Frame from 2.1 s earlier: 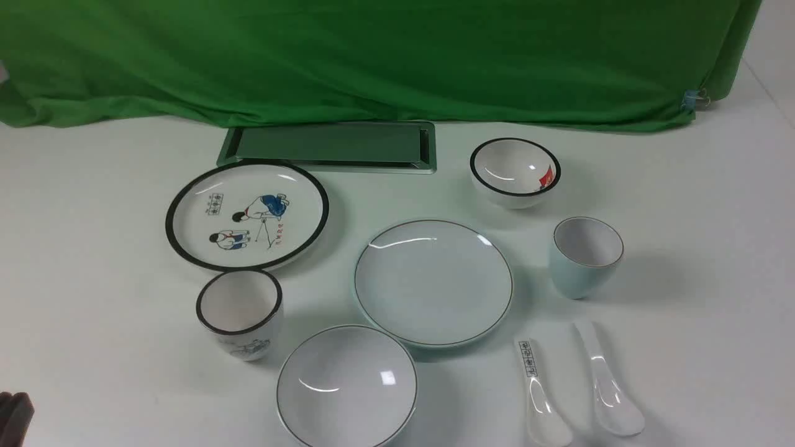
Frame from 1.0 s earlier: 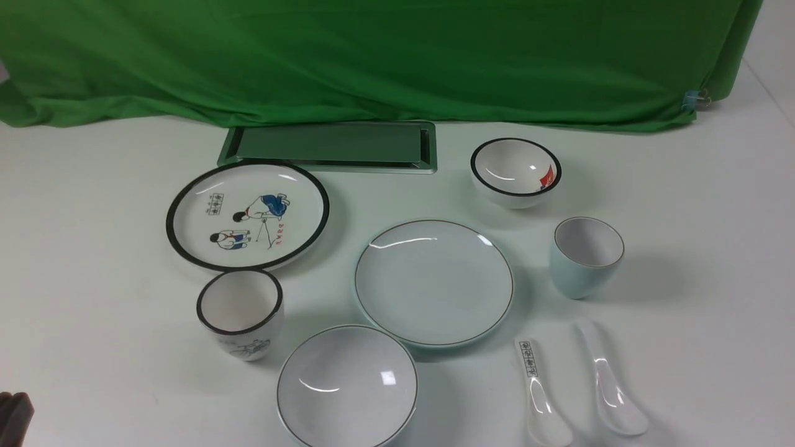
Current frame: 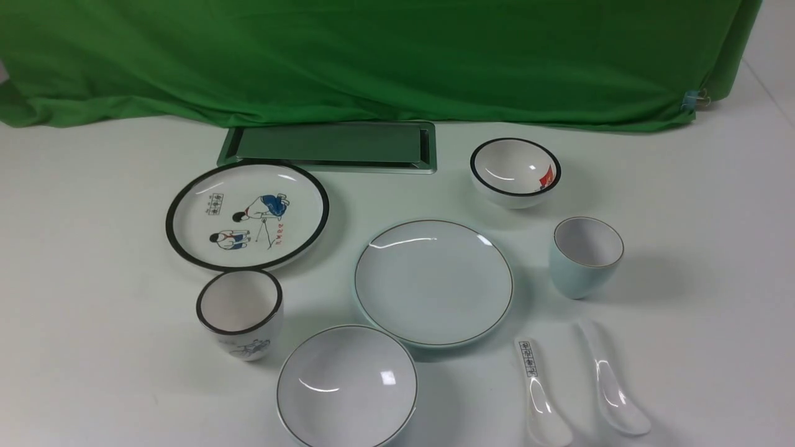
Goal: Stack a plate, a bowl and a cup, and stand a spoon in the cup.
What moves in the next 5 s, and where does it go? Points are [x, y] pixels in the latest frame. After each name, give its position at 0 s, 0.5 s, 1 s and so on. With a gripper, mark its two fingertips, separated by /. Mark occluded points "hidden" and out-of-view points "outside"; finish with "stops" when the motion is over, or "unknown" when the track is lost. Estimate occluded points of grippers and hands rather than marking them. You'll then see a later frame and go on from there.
pale blue bowl: [347, 387] [347, 387] [347, 387] [347, 387] [347, 387] [355, 390] [375, 351] [434, 261] [441, 263] stops
robot's left gripper: outside outside outside [240, 407]/[243, 410] [261, 381]/[309, 410] [289, 395]/[318, 409] [326, 311]/[327, 312] [393, 237]/[395, 238] [403, 243]/[408, 244] [336, 134]/[371, 153] [260, 165]/[277, 175]
robot's right gripper: outside outside outside [707, 379]/[708, 378] [692, 377]/[693, 375] [694, 383]/[697, 380] [701, 397]/[705, 393] [692, 382]/[696, 378] [679, 300]/[684, 297] [639, 230]/[679, 210] [582, 242]/[610, 228]

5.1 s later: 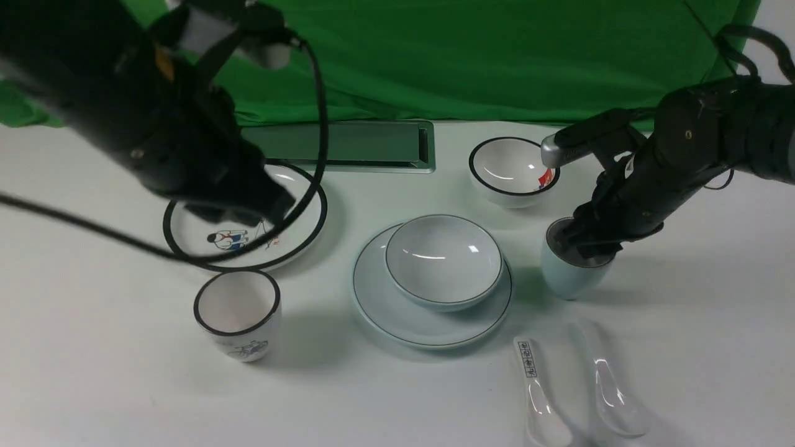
pale blue cup: [578, 258] [523, 196] [470, 232] [440, 252] stops
plain pale ceramic spoon: [610, 384] [610, 384] [610, 384] [610, 384] [610, 384] [593, 352] [550, 274] [507, 195] [454, 189] [428, 211] [426, 220]
robot's left gripper: [246, 205]/[256, 211] [228, 254]/[236, 259] [238, 236]/[245, 241] [237, 235]/[246, 241] [237, 235]/[247, 241] [239, 230]/[249, 236] [239, 230]/[249, 235] [242, 224]/[251, 230] [242, 223]/[252, 229] [236, 219]/[246, 226] [149, 278]/[162, 285]
robot's right gripper: [581, 249]/[602, 239] [540, 179]/[546, 175] [455, 239]/[461, 235] [458, 237]/[478, 223] [561, 270]/[596, 238] [578, 342]/[620, 326] [586, 346]/[600, 341] [528, 164]/[543, 158] [402, 112]/[417, 103] [394, 166]/[411, 155] [431, 116]/[448, 104]

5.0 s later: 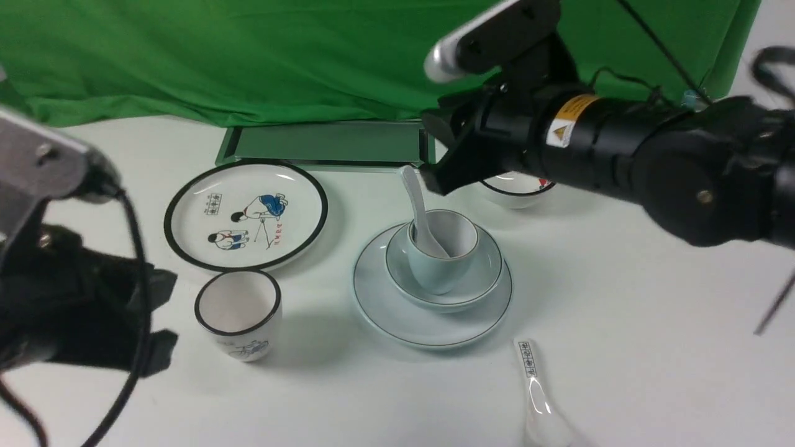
robot's left gripper: [149, 278]/[162, 285] [31, 342]/[48, 350] [18, 341]/[37, 351] [16, 341]/[38, 351] [16, 341]/[39, 353] [15, 341]/[41, 354] [14, 341]/[41, 354] [13, 341]/[42, 355] outside/[11, 311] [18, 396]/[18, 396] [25, 407]/[25, 407]
robot's right gripper: [431, 116]/[448, 104] [632, 128]/[633, 127] [782, 147]/[785, 145] [776, 162]/[779, 160] outside outside outside outside outside stops

